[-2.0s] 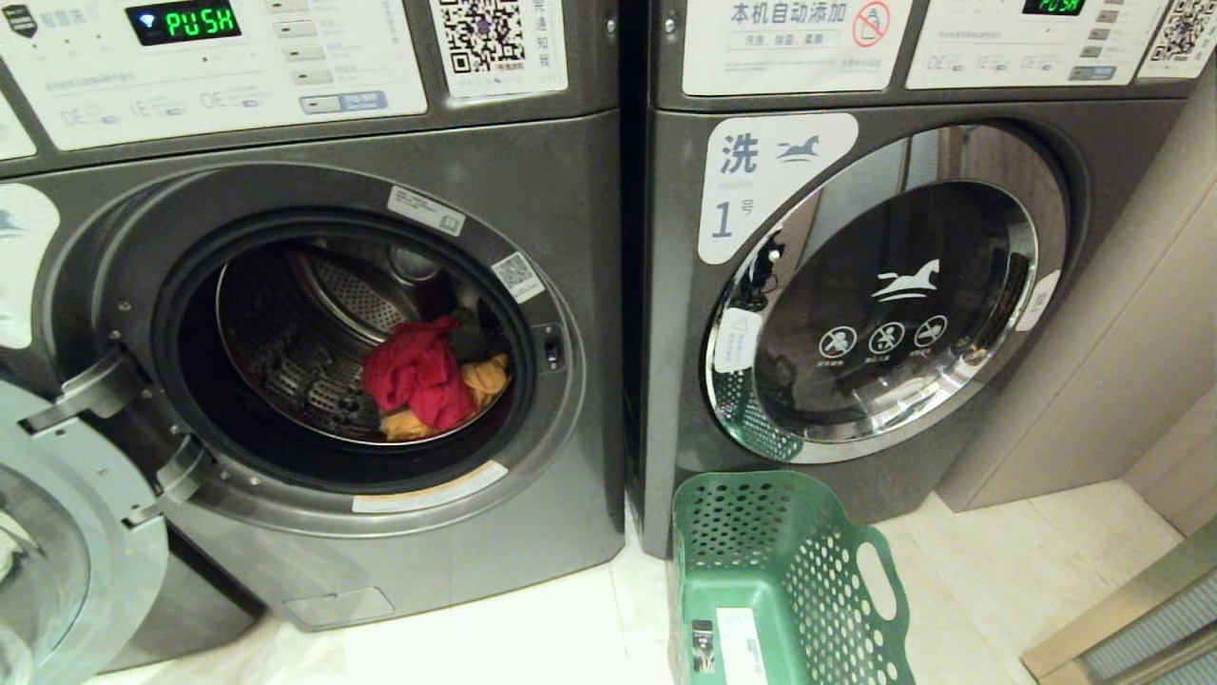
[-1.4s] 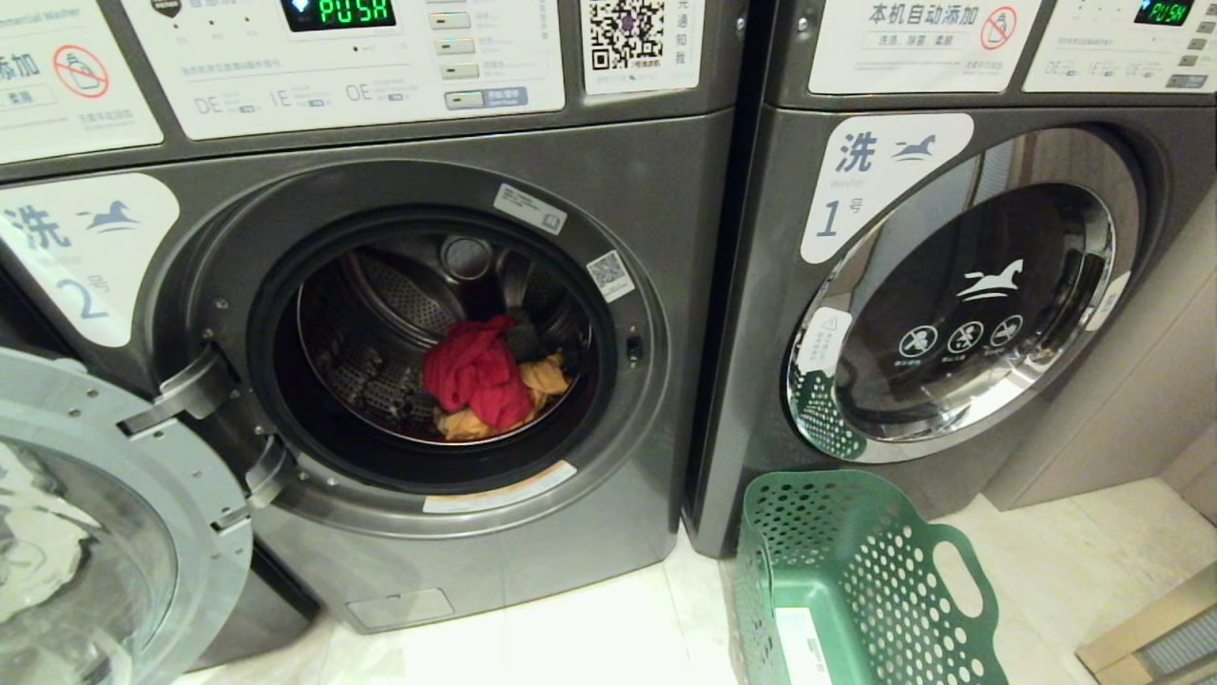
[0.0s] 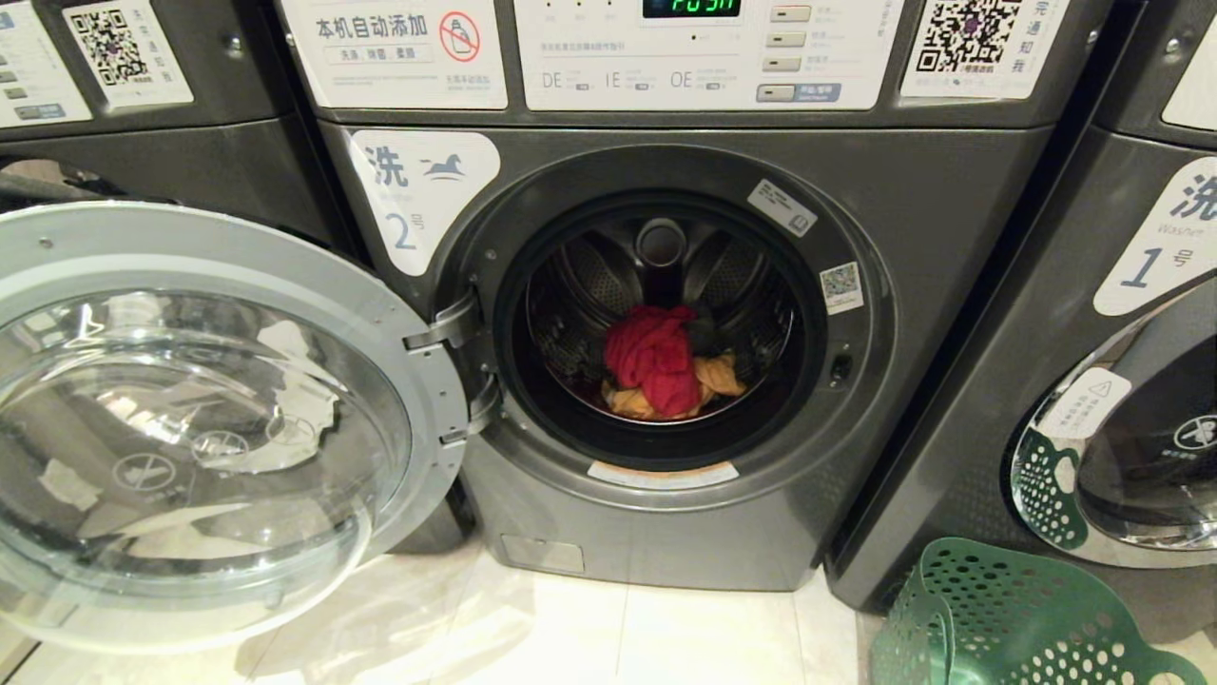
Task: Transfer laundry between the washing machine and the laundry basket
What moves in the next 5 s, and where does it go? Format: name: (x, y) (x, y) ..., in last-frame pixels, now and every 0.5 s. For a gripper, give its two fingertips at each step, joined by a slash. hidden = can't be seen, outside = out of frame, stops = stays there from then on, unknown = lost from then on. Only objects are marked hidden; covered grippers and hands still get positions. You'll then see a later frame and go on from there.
robot's right gripper: outside outside outside outside outside outside outside outside outside (923, 521)/(924, 517) (763, 478)/(765, 474)

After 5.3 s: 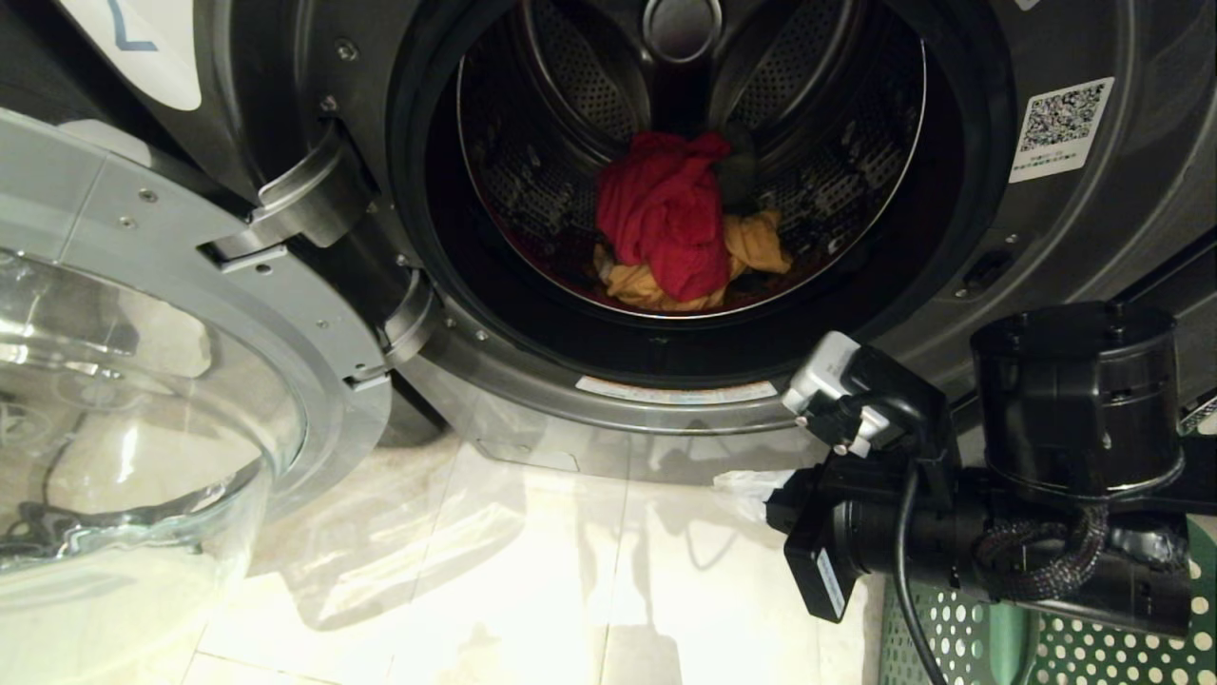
robot's right gripper: (717, 484)/(720, 480) (680, 395)/(683, 393) (657, 299)/(690, 291) (656, 271)/(718, 259) (663, 272)/(732, 265) (676, 284)/(741, 280) (707, 285)/(710, 285) (707, 256)/(709, 256) (671, 254)/(674, 254) (669, 297)/(672, 296) (751, 450)/(755, 449)

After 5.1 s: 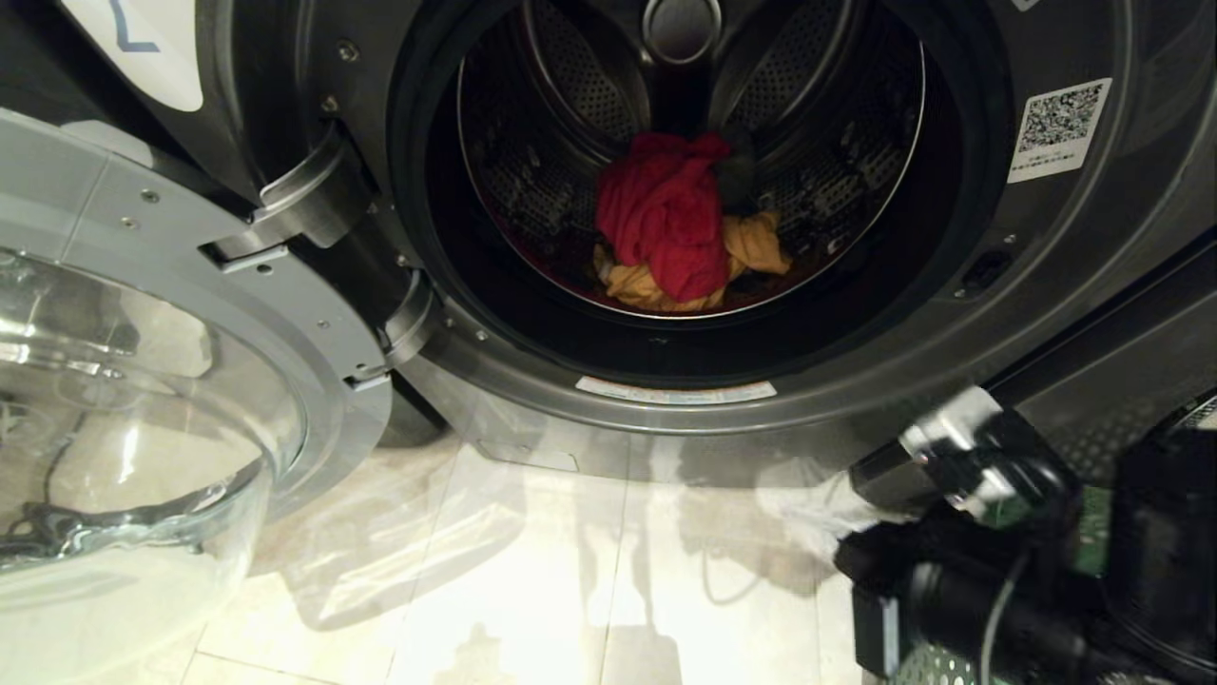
robot's right gripper: (790, 512)/(794, 510) (988, 670)/(990, 666) (1016, 680)/(1018, 676) (1010, 675)/(1013, 671) (1011, 672)/(1014, 668) (921, 524)/(925, 522) (846, 417)/(850, 416) (825, 355)/(828, 353) (822, 346)/(826, 345) (845, 345)/(849, 344) (948, 315)/(952, 315)

